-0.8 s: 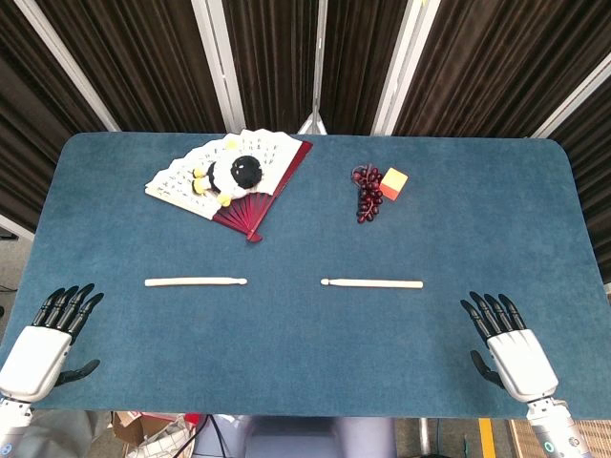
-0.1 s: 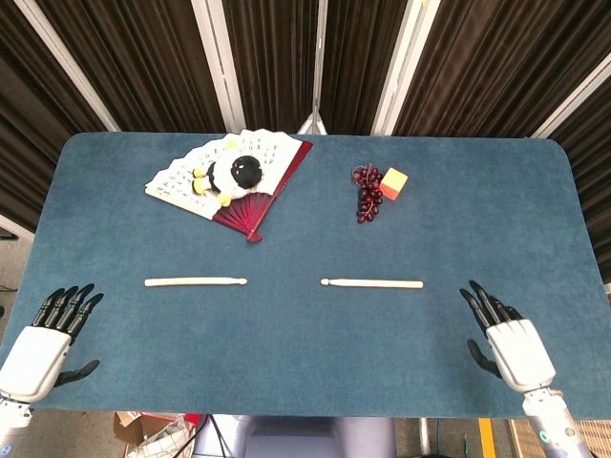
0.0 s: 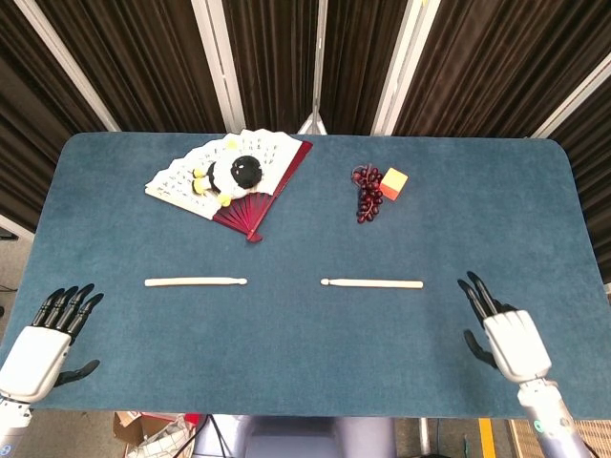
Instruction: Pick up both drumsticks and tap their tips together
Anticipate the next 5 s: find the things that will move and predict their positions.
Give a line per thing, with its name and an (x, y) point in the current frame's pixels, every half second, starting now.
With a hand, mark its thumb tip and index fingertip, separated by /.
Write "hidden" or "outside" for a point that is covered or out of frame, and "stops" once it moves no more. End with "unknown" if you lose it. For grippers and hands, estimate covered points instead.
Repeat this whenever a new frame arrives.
wooden drumstick: (372, 283) (372, 283) (372, 283) (372, 283) (372, 286) (378, 280) (379, 272) stops
left hand: (98, 362)/(102, 294) (100, 361)/(104, 293) (101, 361)/(105, 293) (101, 360)/(105, 292) (101, 360)/(105, 292) (103, 360)/(107, 293) (108, 353)/(110, 284) (133, 309)/(138, 265) (158, 285)/(163, 257) (168, 288)/(173, 263) (176, 291)/(180, 271)
right hand: (466, 330)/(458, 280) (418, 307)/(411, 275) (395, 293)/(387, 271) (393, 290)/(387, 271) (394, 291)/(389, 274) (400, 293)/(396, 278) (398, 288)/(399, 273) stops

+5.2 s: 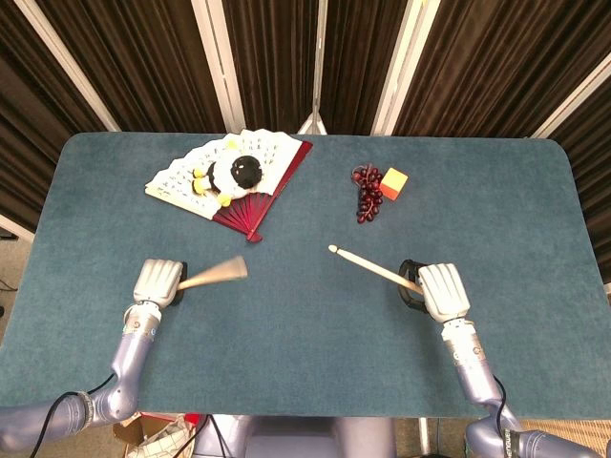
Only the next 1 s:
wooden drumstick: (197, 281) (203, 270) (253, 249)
wooden drumstick: (380, 271) (377, 271) (359, 259)
left hand: (180, 292)/(184, 275) (191, 283)/(191, 268) (235, 263)/(232, 250)
right hand: (399, 286)/(401, 273) (396, 286)/(399, 273) (380, 277)/(383, 262)

